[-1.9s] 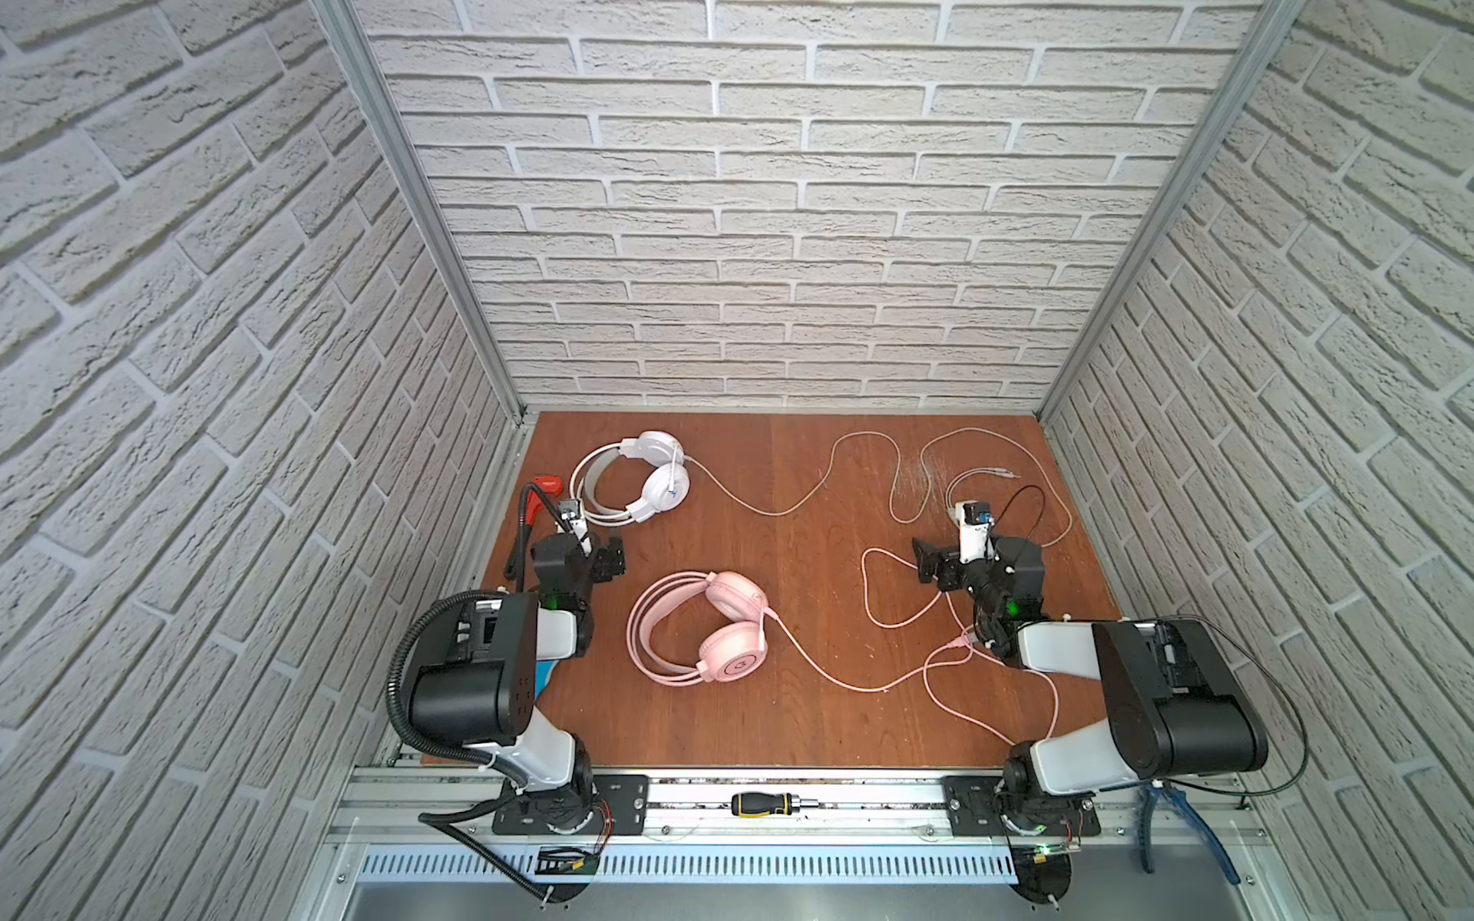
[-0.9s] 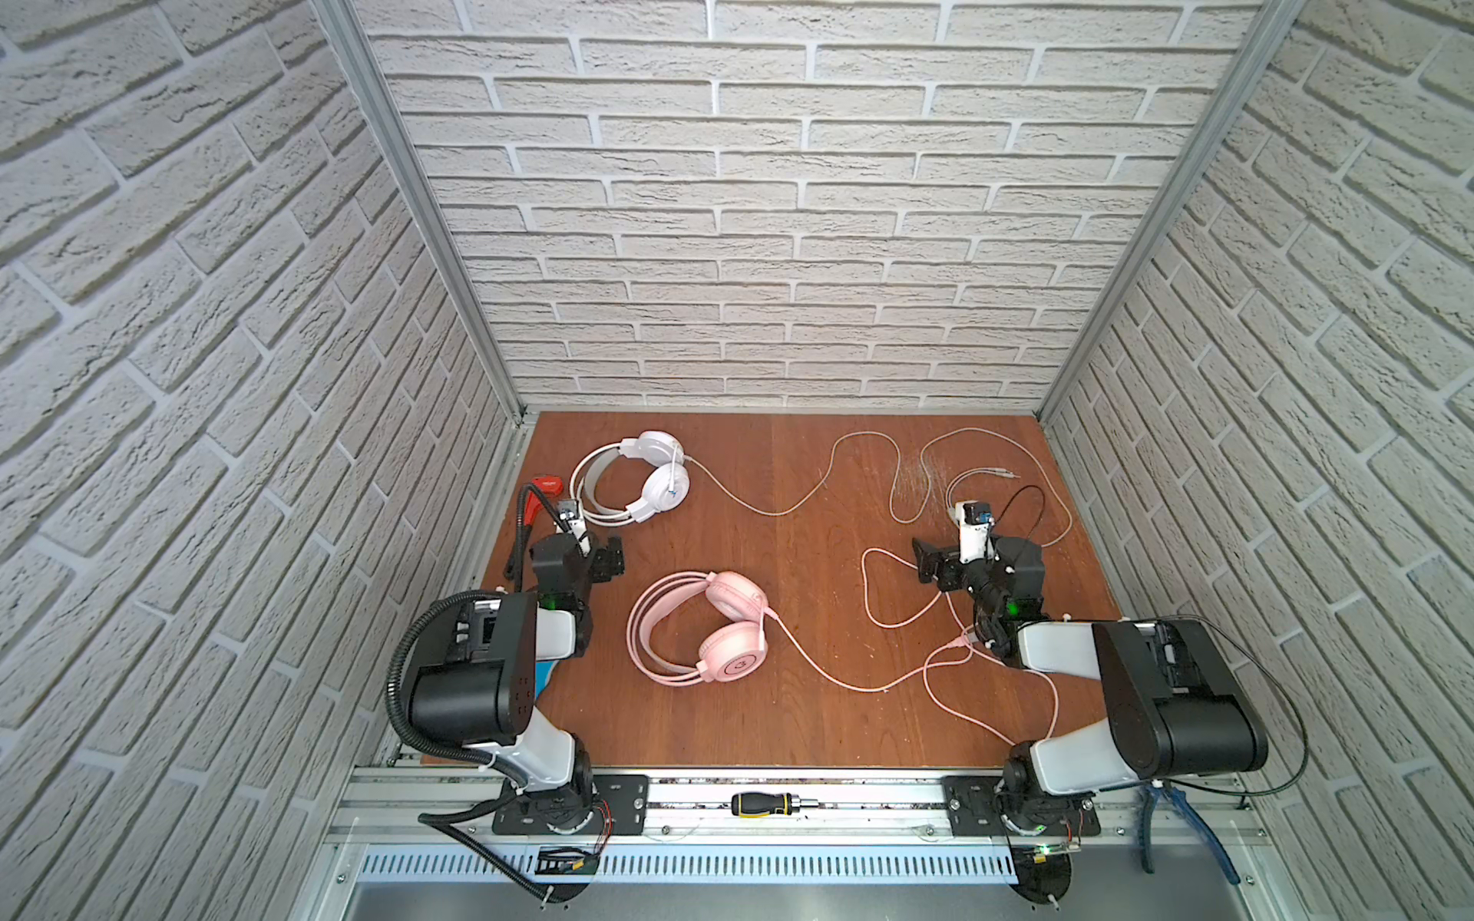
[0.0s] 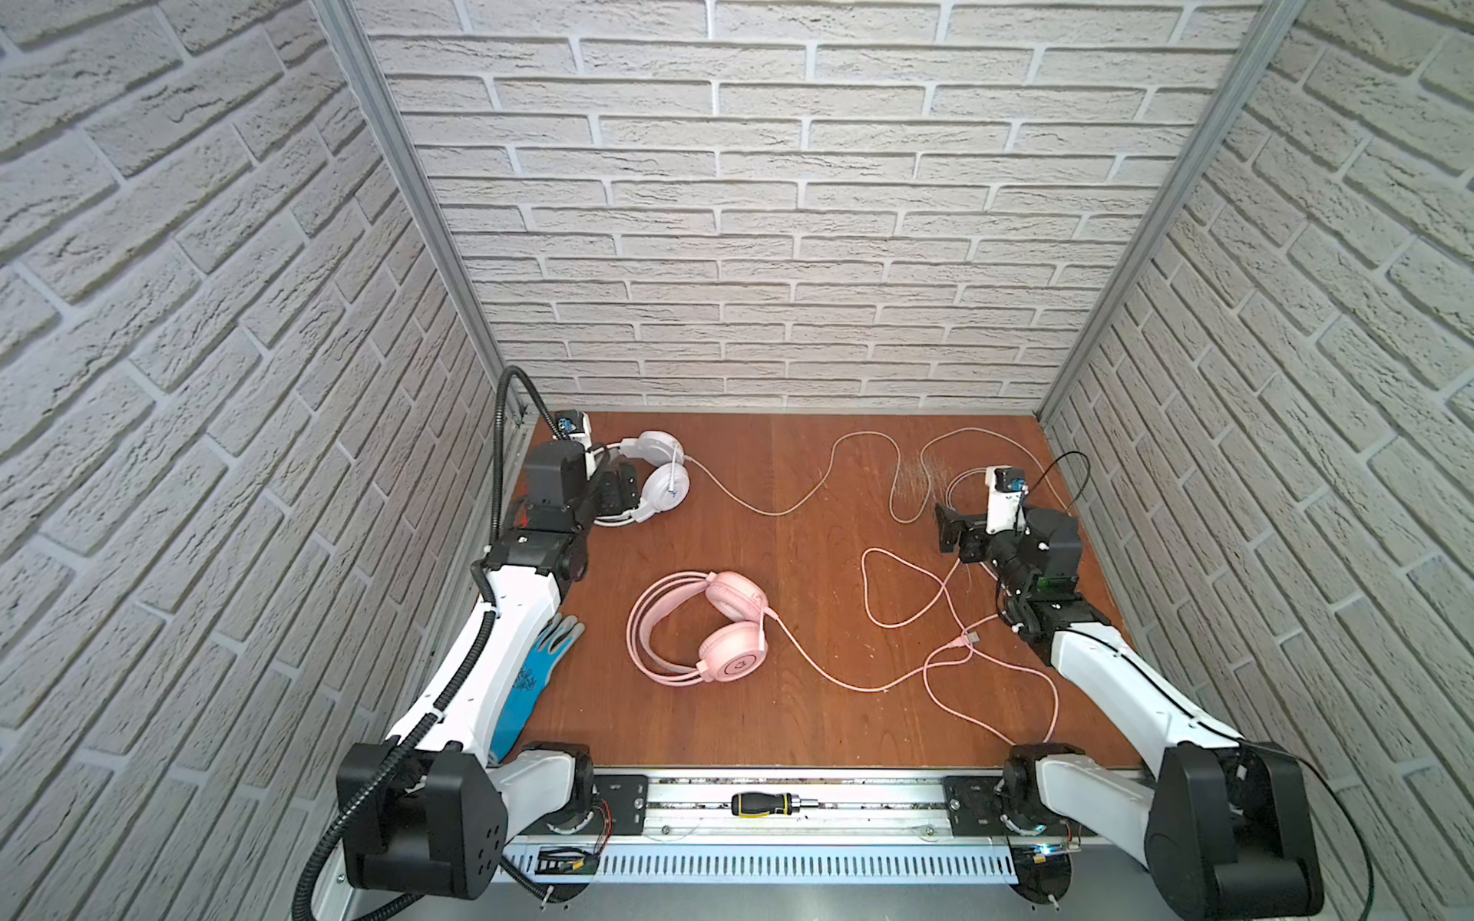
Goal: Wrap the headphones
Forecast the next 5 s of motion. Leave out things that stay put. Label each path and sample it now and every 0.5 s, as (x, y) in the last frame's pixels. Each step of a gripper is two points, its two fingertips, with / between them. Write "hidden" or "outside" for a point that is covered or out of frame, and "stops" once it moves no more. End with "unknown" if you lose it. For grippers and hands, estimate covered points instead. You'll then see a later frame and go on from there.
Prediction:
robot's left gripper: (567, 474)/(628, 469) (591, 559)/(652, 546) (602, 615)/(660, 598) (611, 649)/(664, 633) (621, 659)/(667, 643) (627, 663)/(663, 650) (622, 663)/(659, 648) (624, 661)/(660, 646) (626, 663)/(655, 652) (635, 655)/(655, 648) (638, 653)/(654, 648)
robot's right gripper: (935, 507)/(991, 501) (937, 511)/(995, 501) (923, 538)/(978, 523) (911, 548)/(961, 532) (890, 561)/(934, 541) stops

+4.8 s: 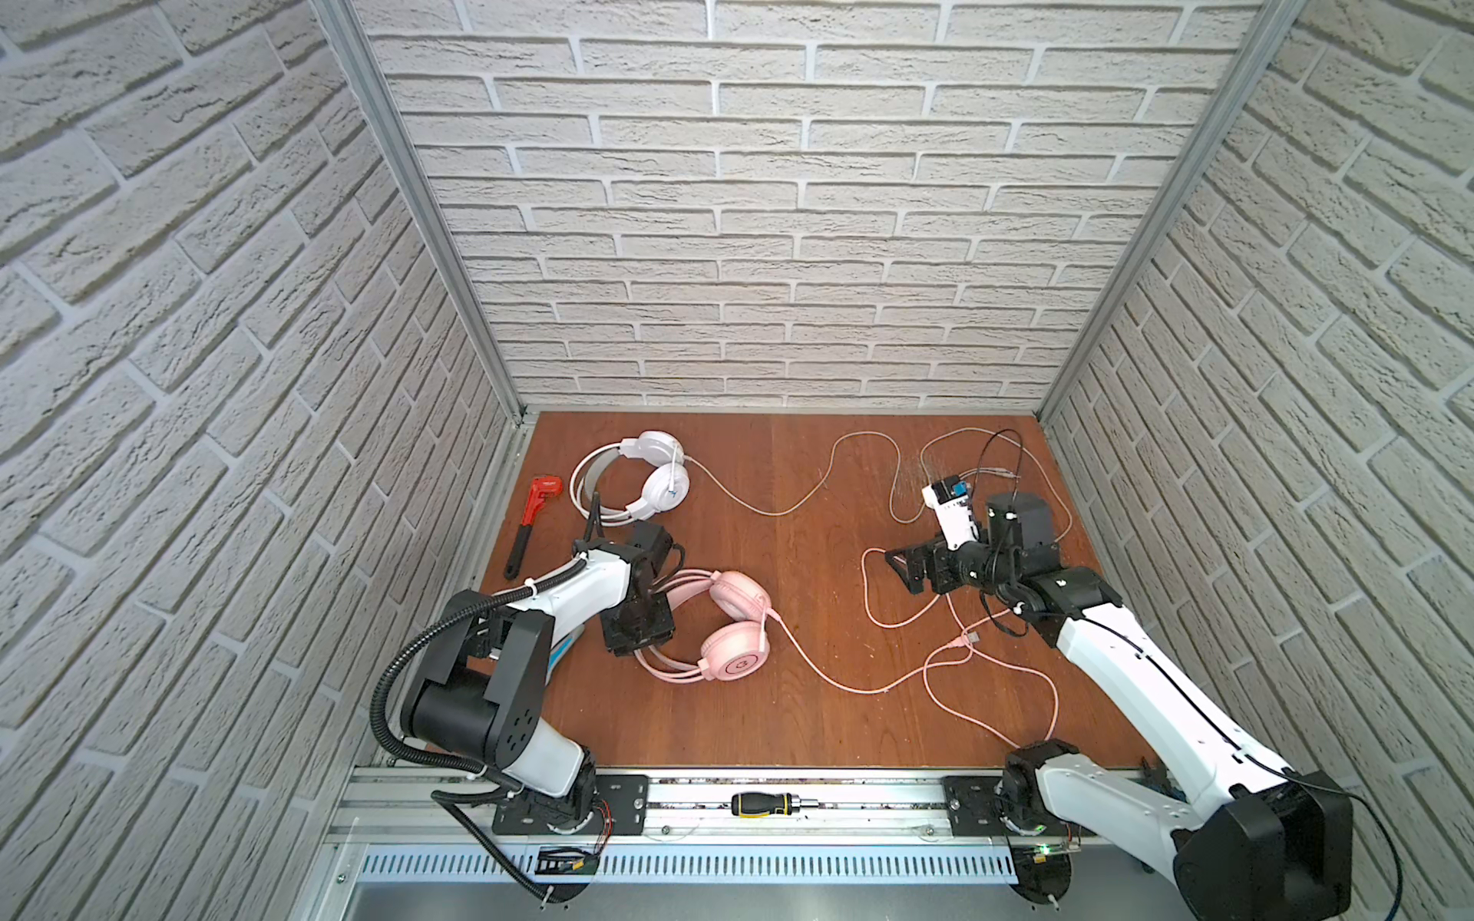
pink headphones with cable: (703, 626) (710, 623) (720, 593) (732, 564) (739, 533) (726, 512) (705, 483) (690, 466) (689, 462) (689, 463) (709, 486)
robot's left gripper: (634, 654)/(659, 646) (646, 647)/(649, 646) (652, 612)/(656, 611) (663, 574)/(666, 573) (669, 548)/(672, 547) (660, 537)/(662, 536) (637, 510)/(640, 509) (621, 492)/(624, 490) (624, 492)/(626, 490) (624, 494)/(627, 492) (644, 511)/(647, 510)
robot's right gripper: (886, 557)/(932, 539) (885, 560)/(931, 543) (877, 570)/(918, 551) (852, 591)/(887, 569) (821, 600)/(852, 578) (812, 600)/(835, 586) (816, 607)/(832, 598) (824, 613)/(837, 606) (825, 622)/(839, 615) (839, 609)/(841, 609) (836, 578)/(838, 576)

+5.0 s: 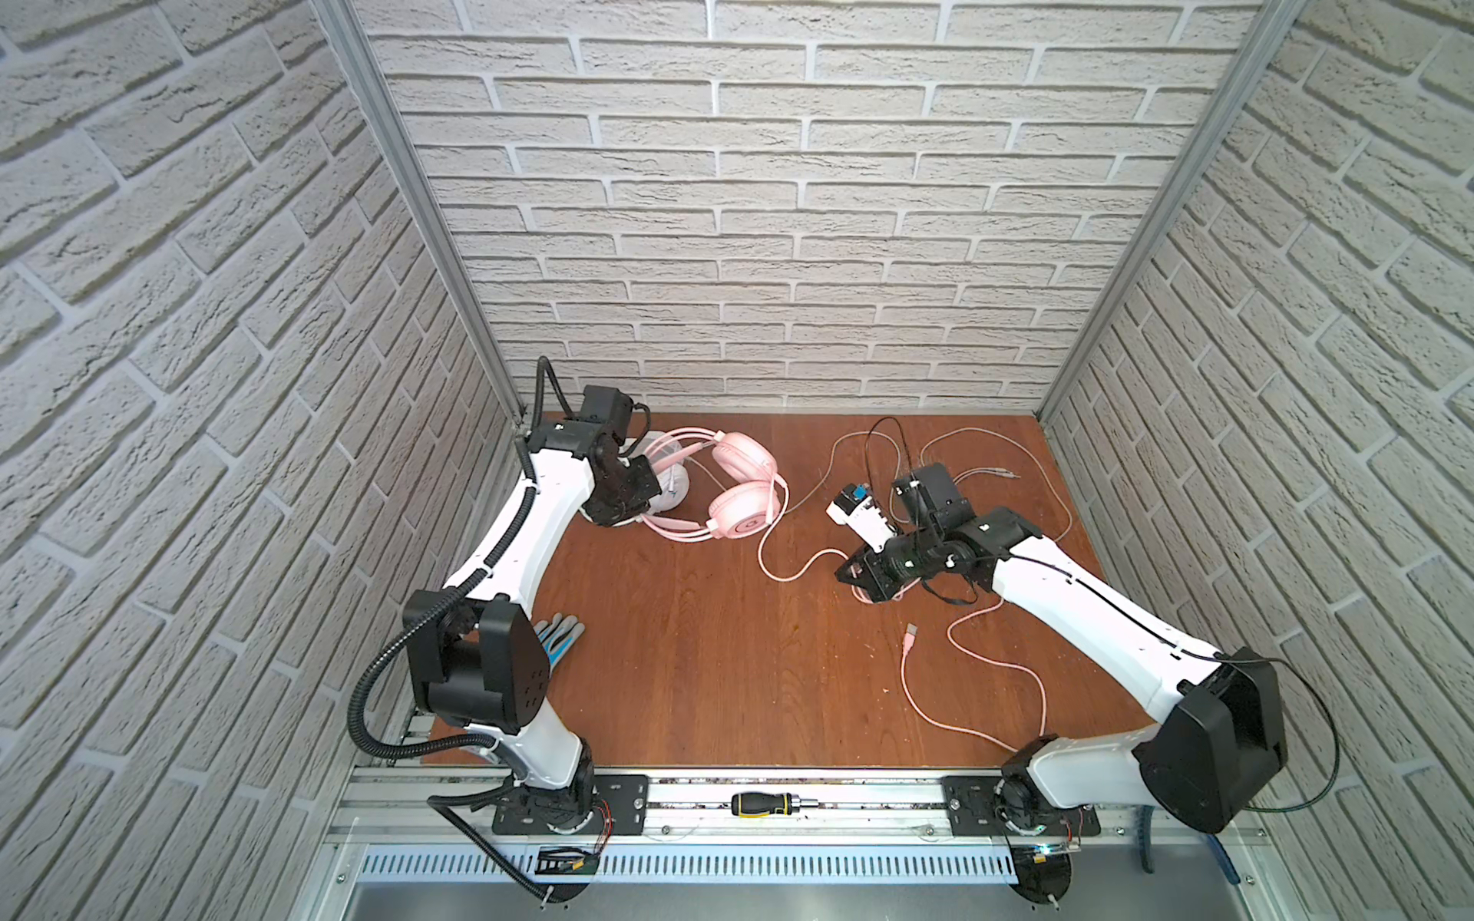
pink headphones with cable: (709, 486) (730, 511) (732, 526) (746, 549) (760, 551) (766, 547) (771, 543) (774, 511) (769, 474) (764, 444) (764, 445)
robot's left gripper: (644, 511)/(647, 510) (660, 526)/(663, 525) (663, 534)/(666, 534) (681, 546)/(684, 546) (702, 541)/(705, 541) (710, 539)/(713, 539) (712, 534)/(715, 534) (714, 517)/(717, 517) (710, 490)/(712, 489) (709, 456)/(711, 455) (707, 469)/(709, 468)
robot's right gripper: (836, 578)/(838, 576) (815, 570)/(816, 569) (807, 517)/(808, 516) (814, 474)/(816, 474) (803, 488)/(805, 488) (799, 503)/(805, 502) (800, 541)/(811, 543) (800, 566)/(818, 570) (803, 578)/(821, 582) (808, 589)/(825, 591) (814, 590)/(818, 591)

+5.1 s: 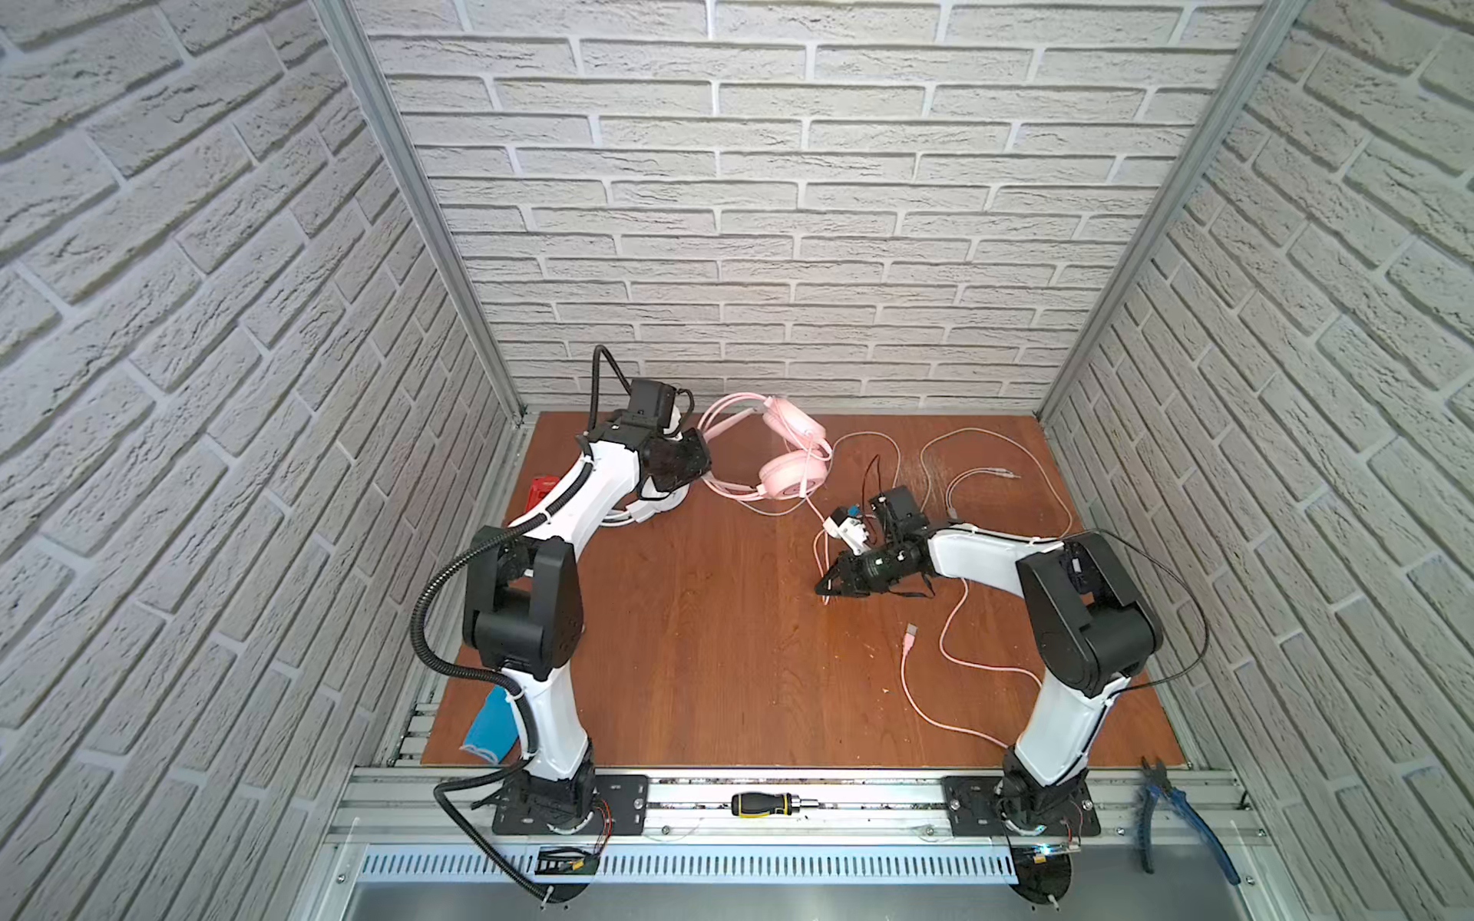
pink headphones with cable: (765, 447) (755, 451) (750, 455) (755, 472) (760, 498) (763, 518) (770, 534) (776, 549) (779, 558) stops
robot's left gripper: (706, 469)/(709, 468) (695, 477)/(697, 475) (691, 479)/(694, 477) (693, 493)/(696, 492) (697, 507)/(699, 506) (698, 531)/(700, 530) (703, 535)/(706, 535) (716, 540)/(719, 540) (719, 546)/(722, 546) stops
robot's right gripper: (816, 592)/(817, 592) (819, 597)/(821, 596) (810, 606)/(812, 605) (799, 588)/(800, 586) (800, 576)/(801, 573) (817, 558)/(817, 555) (829, 538)/(830, 536) (827, 522)/(828, 519) (821, 519)/(823, 516) (814, 512)/(820, 508) (818, 543)/(827, 539)

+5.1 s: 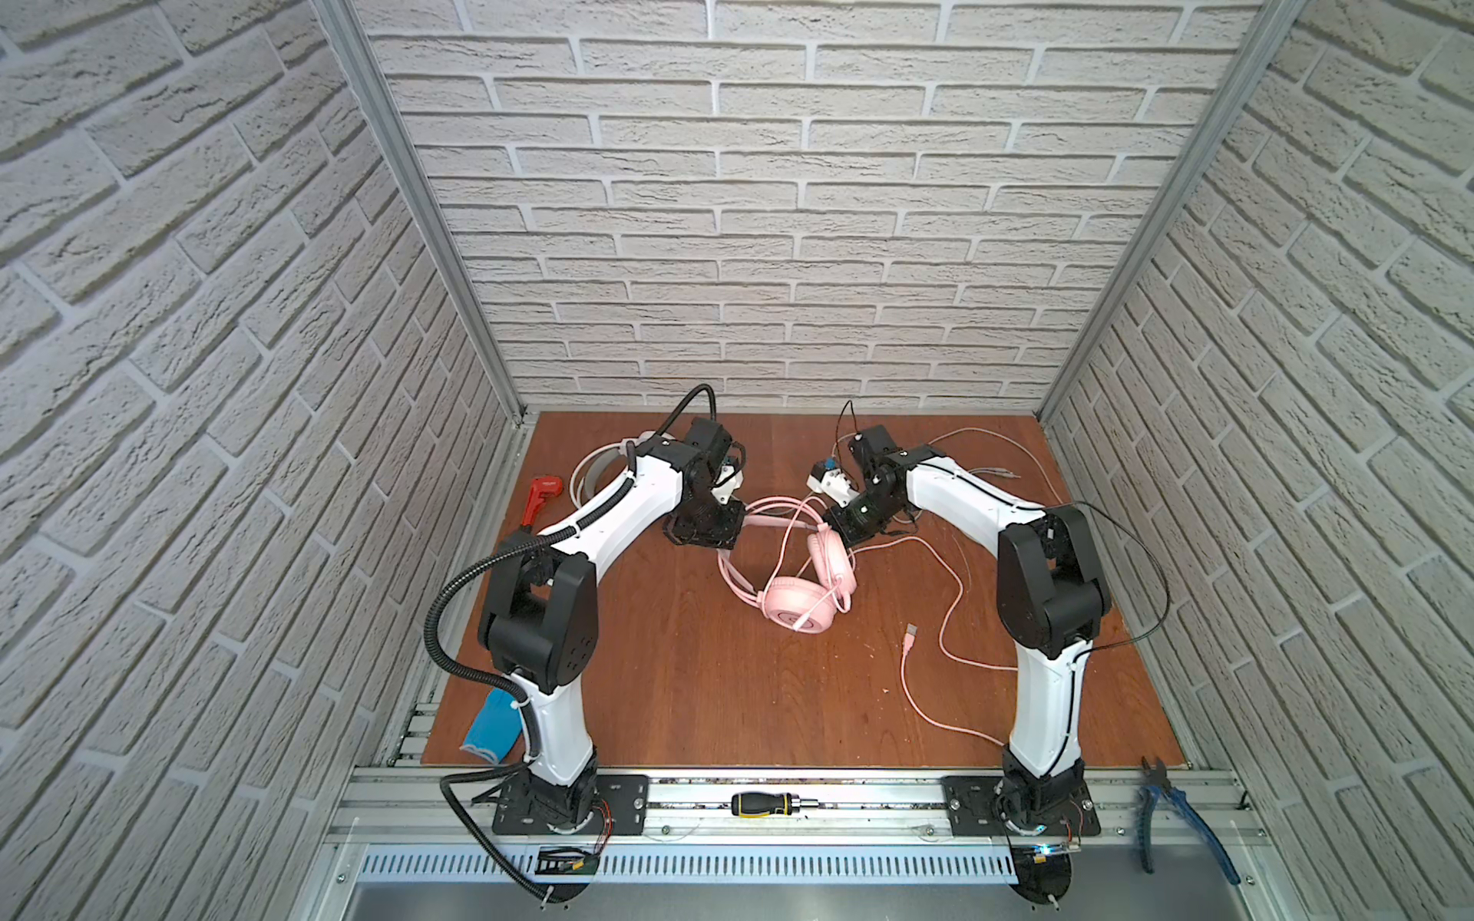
pink headphones with cable: (788, 564) (788, 546) (784, 527) (774, 506) (760, 490) (747, 470) (735, 454) (727, 446) (721, 442) stops
robot's left gripper: (730, 548)/(733, 548) (730, 536)/(732, 536) (725, 523)/(728, 522) (712, 509)/(714, 508) (697, 499)/(699, 498) (684, 482)/(687, 481) (673, 473)/(676, 472) (664, 469)/(666, 468) stops
robot's right gripper: (818, 547)/(829, 543) (816, 555)/(828, 552) (813, 560)/(825, 558) (810, 565)/(822, 563) (813, 573)/(824, 571) (815, 578)/(825, 576) (819, 585)/(828, 583) (818, 586)/(828, 583) (827, 595)/(833, 593) (825, 602)/(827, 600) (816, 603)/(817, 601)

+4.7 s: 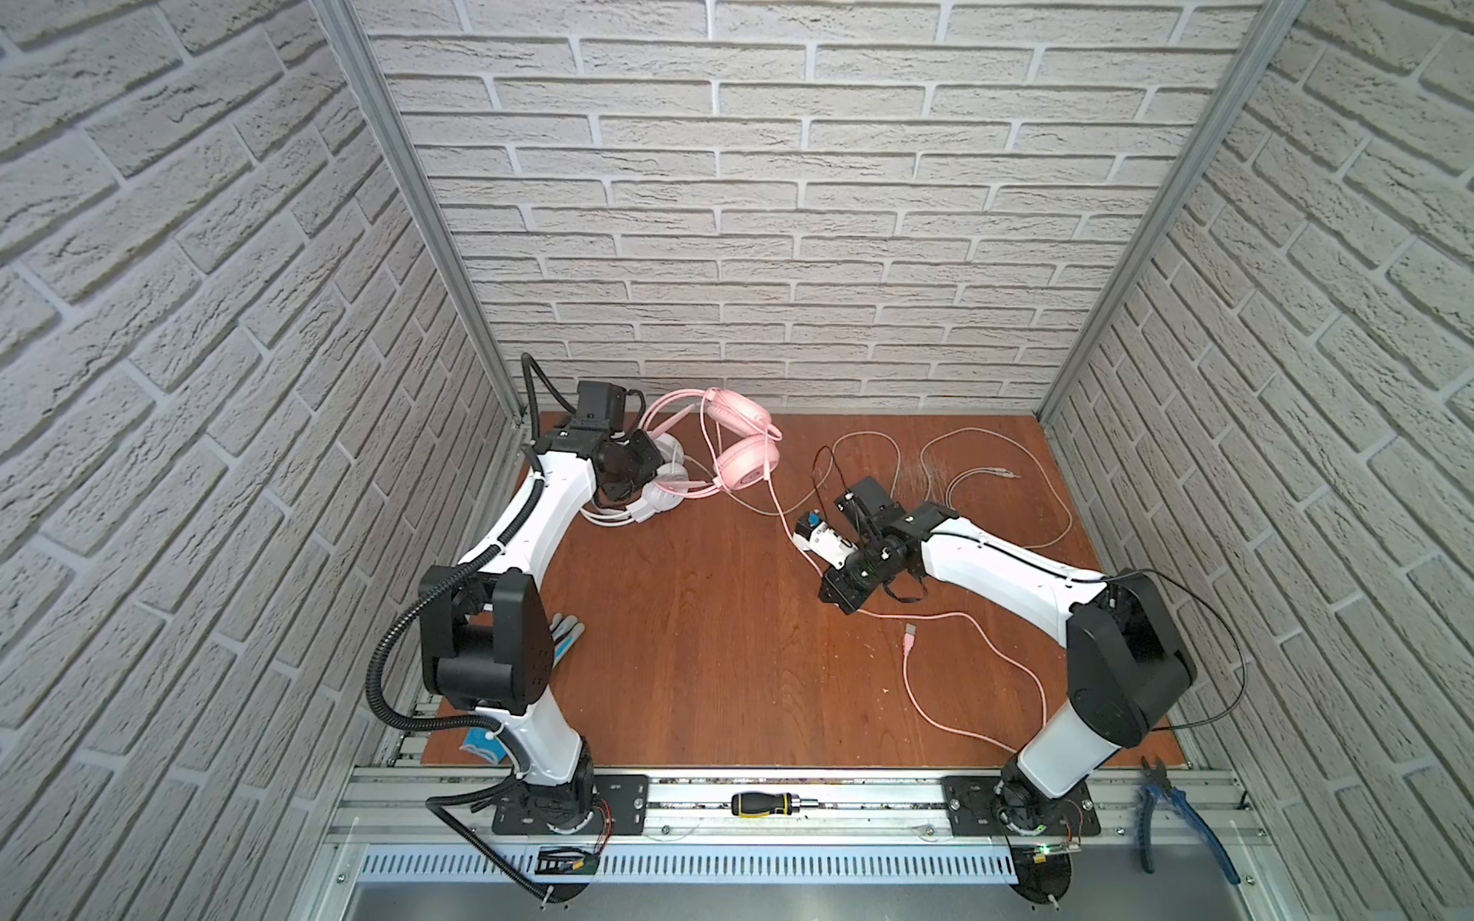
pink headphones with cable: (709, 442) (714, 435) (724, 445) (727, 469) (733, 496) (745, 519) (759, 539) (765, 553) (768, 557) (773, 553) (771, 539)
robot's left gripper: (651, 473)/(654, 471) (657, 470)/(659, 468) (662, 474)/(664, 472) (666, 494)/(669, 493) (669, 512)/(672, 511) (682, 521)/(685, 521) (700, 532)/(703, 532) (707, 533)/(710, 533) (713, 540)/(715, 541) (719, 537)/(722, 538) (713, 524)/(716, 524)
robot's right gripper: (821, 599)/(822, 598) (813, 599)/(815, 597) (788, 613)/(789, 611) (766, 585)/(767, 583) (762, 550)/(762, 547) (775, 508)/(776, 506) (786, 493)/(787, 491) (801, 499)/(805, 495) (808, 505)/(814, 501) (824, 538)/(833, 535) (833, 564)/(843, 562)

